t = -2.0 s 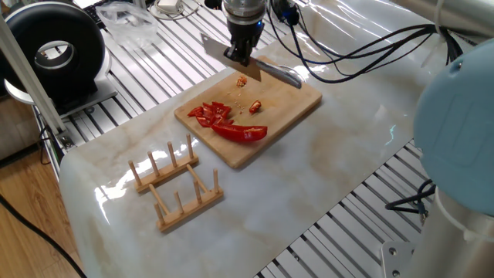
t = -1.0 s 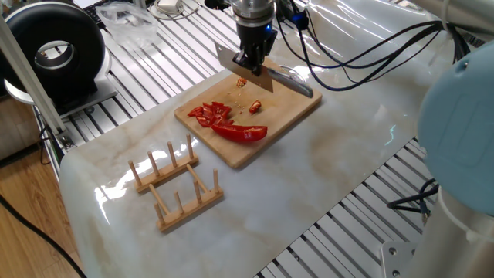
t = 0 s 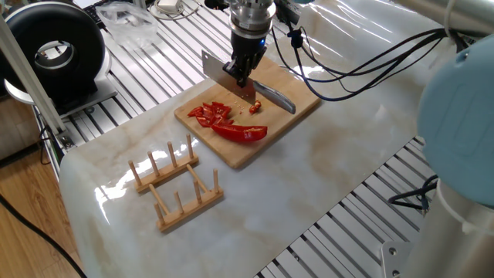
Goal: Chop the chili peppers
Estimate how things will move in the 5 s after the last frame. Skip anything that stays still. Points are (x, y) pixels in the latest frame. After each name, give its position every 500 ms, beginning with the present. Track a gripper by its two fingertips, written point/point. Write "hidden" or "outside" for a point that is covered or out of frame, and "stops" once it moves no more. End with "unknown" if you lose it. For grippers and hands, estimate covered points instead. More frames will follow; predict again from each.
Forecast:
steel cleaver: (243, 84) (241, 86) (244, 90) (249, 88) (250, 85) (252, 81) (254, 78) (257, 74) (259, 71) (262, 69) (264, 68)
small red chili end piece: (255, 107) (255, 107) (255, 107) (260, 104) (262, 100) (264, 97) (266, 93) (268, 89) (271, 86) (274, 84) (275, 82)
gripper: (240, 86)/(241, 86) (238, 88)/(238, 87) (241, 91)/(241, 90) (246, 90)/(246, 89) (249, 87)/(249, 87) (250, 83)/(250, 83) (252, 79)/(253, 79) (254, 76)/(254, 76) (256, 73)/(257, 73) (259, 71)/(259, 71) (262, 70)/(262, 70)

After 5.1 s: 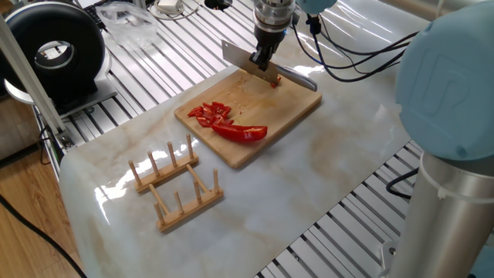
steel cleaver: (264, 68) (266, 66) (267, 64) (261, 60) (251, 55) (246, 52) (261, 59) (277, 56) (284, 61) (289, 65) (291, 69)
gripper: (263, 70)/(263, 69) (265, 68)/(265, 68) (265, 67)/(266, 66) (260, 62)/(261, 62) (246, 52)/(247, 51) (247, 58)/(247, 57) (260, 62)/(260, 61) (275, 59)/(275, 58) (281, 64)/(282, 63) (287, 66)/(287, 65) (289, 69)/(289, 69)

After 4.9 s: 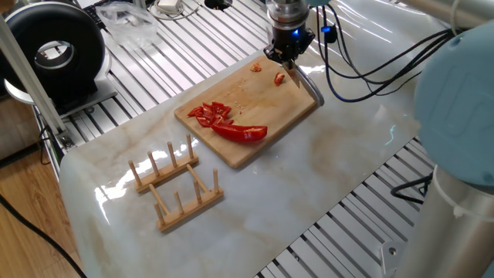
steel cleaver: (292, 69) (288, 71) (286, 71) (280, 68) (269, 63) (271, 60) (269, 62) (264, 65) (258, 70) (252, 77) (248, 83)
small red chili end piece: (279, 79) (279, 79) (278, 78) (272, 75) (262, 69) (261, 68) hidden hidden hidden hidden (260, 67)
gripper: (289, 68)/(289, 68) (285, 71)/(285, 71) (285, 71)/(285, 71) (280, 69)/(281, 69) (269, 64)/(270, 64) (266, 60)/(267, 59) (270, 58)/(270, 58) (263, 62)/(264, 62) (251, 75)/(251, 75) (246, 82)/(246, 82) (245, 86)/(245, 86)

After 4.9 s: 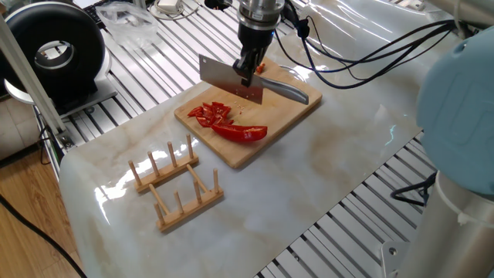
steel cleaver: (248, 83) (247, 85) (245, 88) (243, 89) (240, 90) (239, 91) (239, 92) stops
gripper: (245, 85)/(245, 85) (244, 88)/(245, 88) (243, 92)/(243, 91) (240, 92)/(240, 92) (237, 92)/(237, 92) (236, 93)/(236, 93) (236, 94)/(237, 94) (238, 95)/(238, 95) stops

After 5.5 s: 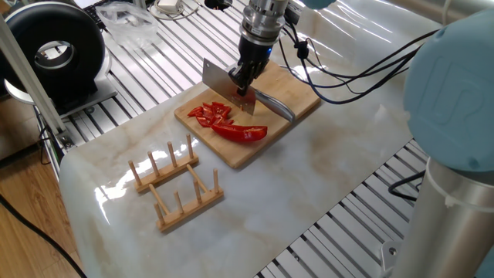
steel cleaver: (242, 91) (243, 91) (245, 90) (247, 88) (248, 87) (249, 85) (249, 84) (250, 84) (251, 84) stops
gripper: (241, 95)/(242, 94) (242, 94)/(242, 94) (243, 92)/(243, 92) (245, 91)/(245, 91) (246, 89)/(247, 89) (248, 88)/(248, 88) (249, 88)/(249, 87) (249, 87)/(250, 86) (251, 86)/(251, 85) stops

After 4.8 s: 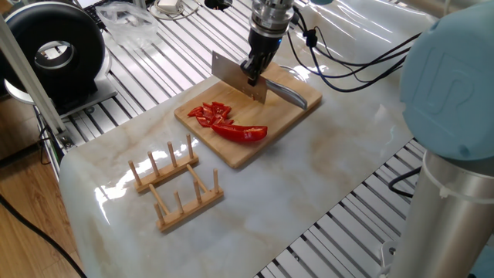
steel cleaver: (253, 82) (254, 81) (255, 80) (255, 79) (256, 77) (258, 75) (258, 73) (258, 70) (257, 66) (251, 66) (239, 72)
gripper: (252, 84)/(252, 84) (253, 83)/(254, 83) (254, 82)/(254, 82) (255, 81)/(255, 81) (256, 79)/(256, 79) (257, 77)/(258, 77) (260, 74)/(260, 74) (261, 67)/(261, 67) (258, 65)/(258, 64) (246, 71)/(246, 70) (234, 76)/(234, 76)

